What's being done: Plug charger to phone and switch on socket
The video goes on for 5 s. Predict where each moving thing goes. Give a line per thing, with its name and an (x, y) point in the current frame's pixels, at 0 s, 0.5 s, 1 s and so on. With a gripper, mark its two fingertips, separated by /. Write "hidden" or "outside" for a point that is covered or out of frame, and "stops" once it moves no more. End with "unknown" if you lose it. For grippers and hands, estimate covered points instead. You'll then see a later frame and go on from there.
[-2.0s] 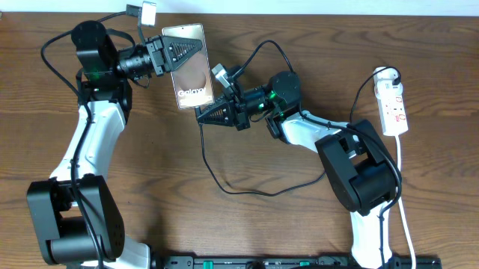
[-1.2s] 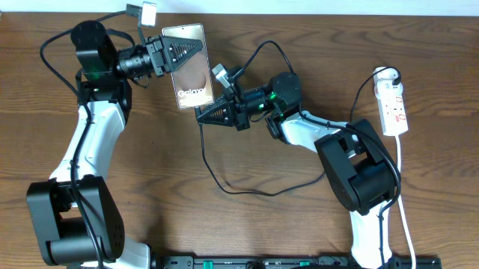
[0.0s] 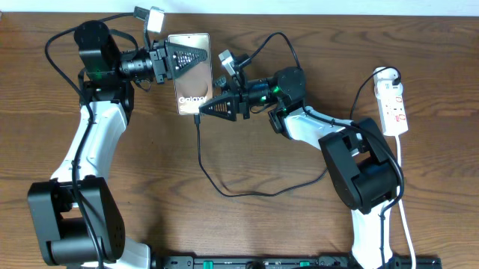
Galaxy smartphone: (192, 74) (177, 72) (170, 78) (174, 94) (179, 110) (179, 121) (177, 126) (177, 128) (177, 130) stops
black charging cable: (297, 187) (291, 186) (288, 187) (289, 195) (291, 204) (293, 207) (293, 208) (293, 208) (294, 210) stops
robot's left gripper: (205, 54)/(206, 55) (194, 52)/(194, 52) (177, 52)/(177, 52) (181, 76)/(182, 76) (185, 96)/(185, 95) (182, 107)/(183, 107) (180, 112)/(181, 112) (179, 114)/(183, 110) (178, 116)/(186, 108) (176, 119)/(186, 109) (171, 121)/(184, 109)
robot's right gripper: (201, 109)/(198, 96) (203, 113)/(197, 92) (213, 99)/(209, 80) (226, 85)/(224, 72) stops

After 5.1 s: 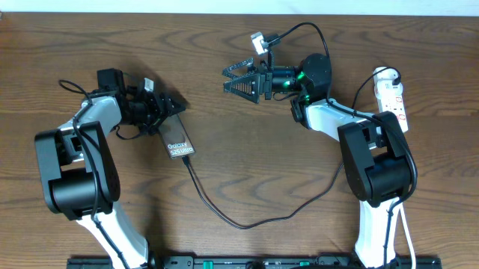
robot's left gripper: (170, 122)/(183, 109) (167, 123)/(181, 110) (163, 127)/(178, 113) (161, 130)/(177, 116) (160, 133)/(176, 118) (158, 133)/(177, 118) (136, 123)/(163, 109) (134, 102)/(165, 97) (136, 101)/(167, 97) stops
robot's right gripper: (226, 86)/(224, 73) (226, 86)/(224, 73) (226, 86)/(224, 73) (226, 86)/(224, 73) (226, 86)/(224, 73) (226, 86)/(224, 73) (226, 84)/(224, 75) (242, 61)/(241, 60) outside/(308, 7) (343, 18)/(373, 35) (436, 62)/(467, 83)

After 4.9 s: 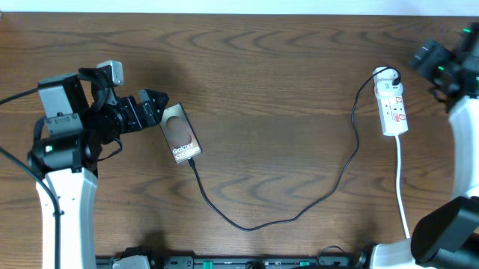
robot's right gripper: (424, 54)/(455, 75) (419, 79)/(448, 93) (390, 89)/(415, 97) (381, 89)/(407, 94) (378, 93)/(403, 99) (376, 90)/(402, 96) (375, 88)/(398, 97) (375, 89)/(398, 97) (375, 90)/(396, 99) (377, 91)/(400, 100) (385, 84)/(412, 93)

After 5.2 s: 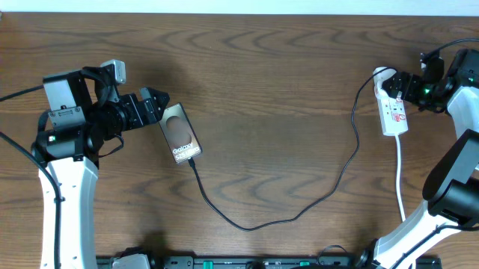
robot's right gripper: (385, 84)/(412, 93) (379, 86)/(405, 95) (374, 85)/(400, 95) stops

